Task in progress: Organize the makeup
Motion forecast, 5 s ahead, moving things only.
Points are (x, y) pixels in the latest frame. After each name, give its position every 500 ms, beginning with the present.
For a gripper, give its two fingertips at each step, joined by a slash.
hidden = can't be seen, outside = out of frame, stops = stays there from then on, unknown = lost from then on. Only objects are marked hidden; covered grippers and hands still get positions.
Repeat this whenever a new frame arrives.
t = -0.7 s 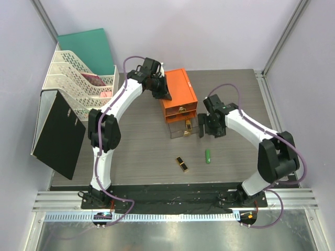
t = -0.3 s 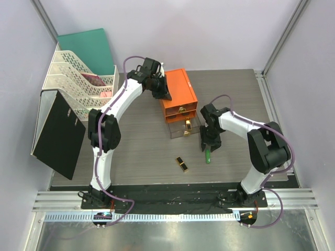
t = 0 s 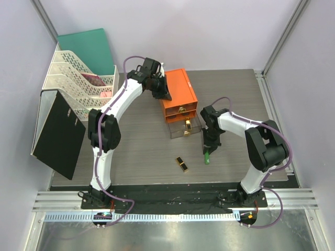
green tube: (207, 157) (200, 133) (194, 124) stops
black and gold lipstick: (182, 164) (182, 164) (182, 164) (182, 164) (182, 164) (182, 163) (181, 150) (176, 119) (180, 123) (182, 126) (182, 126)
robot's right gripper: (207, 153)/(208, 153) (200, 128)/(202, 128) (190, 115)/(193, 116) (186, 110)/(197, 111) (176, 156)/(185, 149) (180, 164)/(182, 163) (178, 151)/(181, 148) (173, 116)/(177, 114) (168, 117)/(180, 111) (201, 119)/(202, 119) (196, 131)/(196, 131)

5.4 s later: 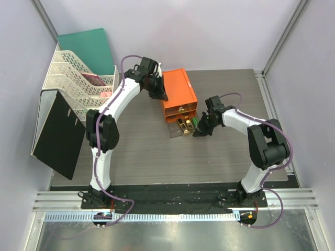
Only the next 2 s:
clear drawer with gold handle: (184, 127) (181, 117) (179, 113) (178, 112) (175, 113)
robot's left gripper: (167, 100)/(167, 100) (167, 100)/(167, 100) (167, 100)/(167, 100) (165, 98)/(167, 98) (142, 83)/(160, 82)
robot's right gripper: (194, 135)/(194, 135) (188, 123)/(188, 123) (187, 120)/(187, 120) (189, 114)/(189, 114) (196, 109)/(203, 112)

